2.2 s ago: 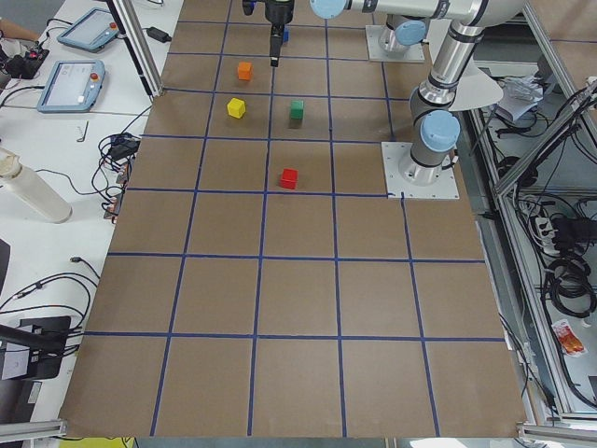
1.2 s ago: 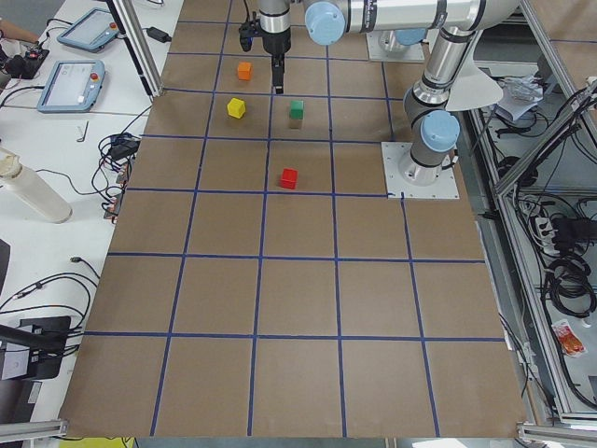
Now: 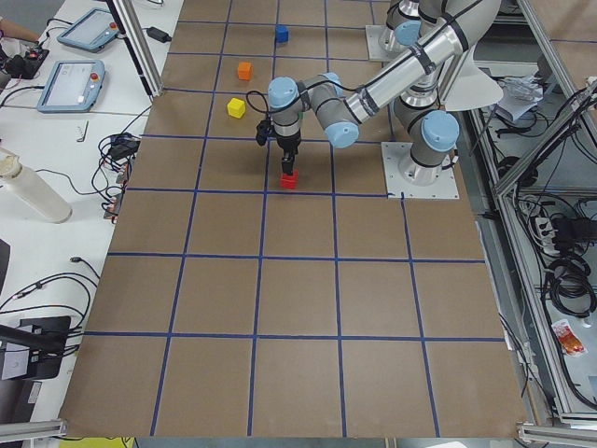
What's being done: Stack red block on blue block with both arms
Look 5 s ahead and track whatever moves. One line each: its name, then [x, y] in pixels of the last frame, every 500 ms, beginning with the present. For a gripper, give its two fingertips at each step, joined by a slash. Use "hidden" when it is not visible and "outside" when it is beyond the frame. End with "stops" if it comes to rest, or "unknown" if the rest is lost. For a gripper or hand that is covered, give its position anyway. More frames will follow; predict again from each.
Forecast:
red block: [289, 178] [289, 178] [289, 178] [285, 163] [272, 115] [270, 89] [272, 86] [272, 89] stops
right gripper: [287, 175]/[288, 161] [286, 184]/[287, 170] [284, 187]/[286, 175] [280, 170]/[281, 160] [268, 121]/[269, 113] [268, 96]/[268, 88] [267, 91]/[268, 82] [262, 91]/[263, 81] [262, 90]/[263, 79] [272, 84]/[272, 74] [281, 79]/[281, 69]

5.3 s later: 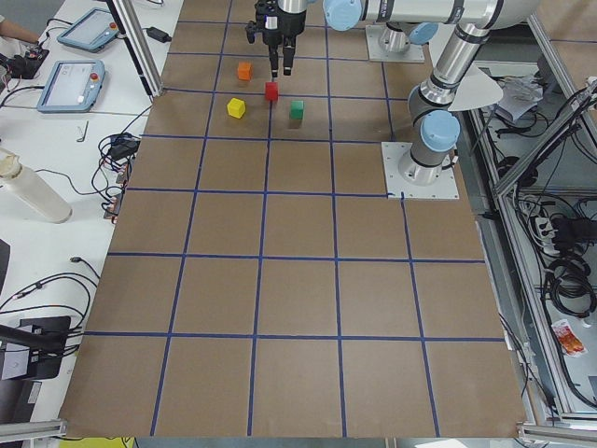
red block: [271, 91] [271, 91] [271, 91] [273, 76] [274, 58] [275, 47] hidden hidden hidden hidden hidden
left gripper: [274, 77]/[274, 67] [273, 86]/[273, 76] [271, 95]/[271, 85] [272, 82]/[272, 72] [273, 64]/[273, 55] [274, 52]/[274, 44] outside outside outside outside outside

